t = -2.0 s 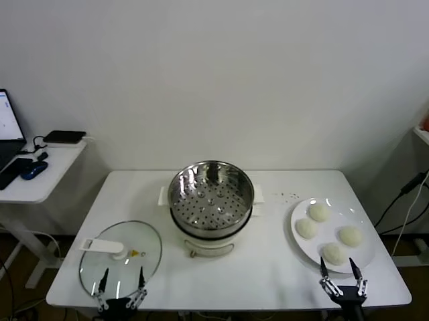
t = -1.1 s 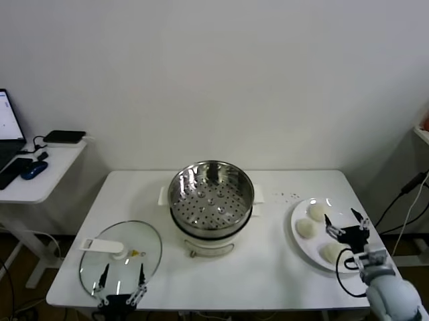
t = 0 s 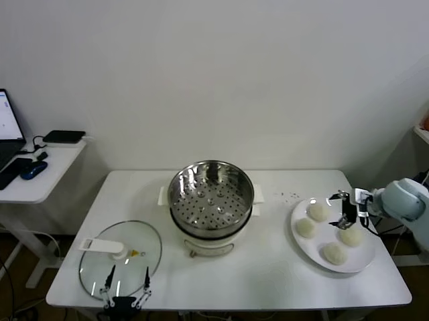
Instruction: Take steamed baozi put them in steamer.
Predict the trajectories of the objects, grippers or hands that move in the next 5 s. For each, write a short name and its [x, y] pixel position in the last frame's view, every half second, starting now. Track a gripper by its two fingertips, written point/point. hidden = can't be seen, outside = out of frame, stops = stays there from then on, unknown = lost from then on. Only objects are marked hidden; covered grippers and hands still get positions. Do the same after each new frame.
white baozi: [318, 212] [318, 212] [318, 212] [318, 212] [318, 212] [316, 207] [305, 187] [275, 170] [240, 170] [212, 172] [208, 180]
robot's left gripper: [116, 262]/[148, 264] [115, 266]/[146, 268] [117, 268]/[147, 271] [116, 269]/[146, 272] [115, 269]/[146, 273] [114, 270]/[145, 273] [115, 268]/[146, 272] [116, 266]/[147, 270] [115, 263]/[146, 267] [114, 262]/[145, 265] [115, 260]/[146, 263]
robot's right gripper: [330, 199]/[330, 223] [322, 194]/[329, 216] [320, 196]/[328, 217] [320, 198]/[327, 219] [319, 201]/[325, 219] [318, 199]/[324, 215] [302, 176]/[311, 192] [264, 152]/[277, 167] [219, 156]/[237, 165] [202, 166]/[220, 173] [199, 174]/[216, 181]

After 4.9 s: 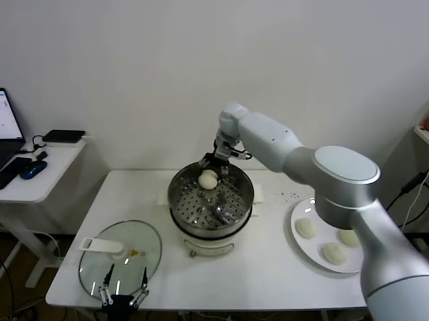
white baozi: [306, 228] [306, 228] [306, 228] [306, 228] [306, 228] [306, 228] [306, 228] [305, 226] [279, 199] [240, 177] [204, 186]
robot's left gripper: [114, 260]/[146, 263] [115, 260]/[146, 263] [114, 261]/[145, 264] [114, 261]/[145, 264] [114, 263]/[144, 266] [112, 266]/[143, 269] [111, 266]/[142, 268] [111, 266]/[142, 269] [114, 264]/[145, 268] [122, 262]/[152, 268] [125, 260]/[155, 266]
robot's right gripper: [200, 172]/[217, 179] [198, 171]/[219, 181] [207, 159]/[230, 170] [258, 158]/[277, 176] [300, 190]/[310, 213] [307, 210]/[314, 232] [305, 217]/[310, 237] [306, 217]/[309, 232] [290, 190]/[294, 207] [236, 164]/[239, 182] [202, 177]/[205, 194]

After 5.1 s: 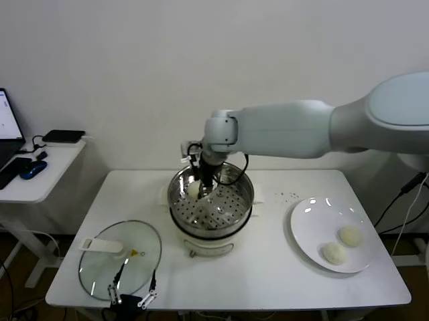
white baozi: [196, 190] [192, 197] stops
white baozi: [334, 253] [334, 253] [334, 253] [334, 253] [334, 253] [334, 253] [334, 253] [332, 250] [314, 221] [268, 190] [226, 196]
robot's right gripper: [197, 180]/[200, 197] [191, 186]/[193, 203] [195, 179]/[199, 202] [264, 180]/[274, 203] [321, 214]/[333, 238] [332, 236]/[343, 261] [330, 237]/[341, 261] [329, 240]/[338, 259] [311, 205]/[322, 223] [258, 178]/[274, 193] [212, 190]/[232, 201]

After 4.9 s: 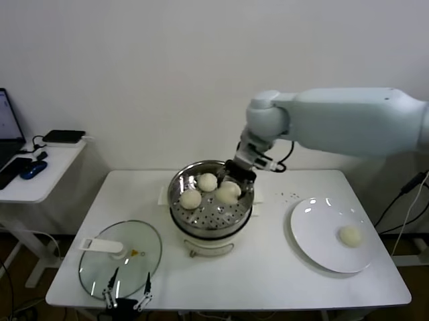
white baozi: [228, 193] [218, 205] [210, 215] stops
white baozi: [351, 235] [351, 235] [351, 235] [351, 235] [351, 235] [351, 235] [351, 235] [351, 235] [350, 235] [338, 217] [297, 181]
robot's left gripper: [119, 264]/[149, 268] [119, 266]/[149, 271] [119, 264]/[149, 268] [117, 264]/[148, 268] [121, 264]/[151, 269] [122, 269]/[152, 274] [124, 272]/[153, 277] [123, 273]/[152, 278] [123, 273]/[152, 277] [123, 271]/[152, 276] [124, 268]/[153, 272]
robot's right gripper: [218, 186]/[238, 198] [204, 205]/[224, 213] [197, 206]/[221, 216] [226, 184]/[250, 197] [303, 177]/[319, 198] [343, 204]/[356, 227] [355, 218]/[367, 241] [350, 223]/[361, 245] [348, 225]/[358, 244] [337, 210]/[346, 227] [296, 168]/[303, 186]

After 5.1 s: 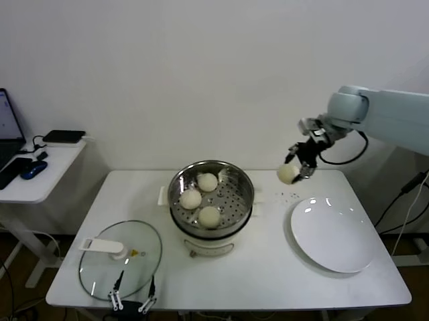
white baozi: [288, 173] [252, 178] [232, 189] [229, 197] stops
robot's right gripper: [286, 163]/[293, 182] [245, 162]/[251, 181] [232, 180]/[237, 197] [228, 187]/[234, 204] [231, 177]/[237, 199] [247, 152]/[246, 176] [270, 160]/[260, 182] [287, 170]/[271, 191] [316, 215]/[294, 227] [336, 239]/[309, 243] [338, 244]/[311, 245]

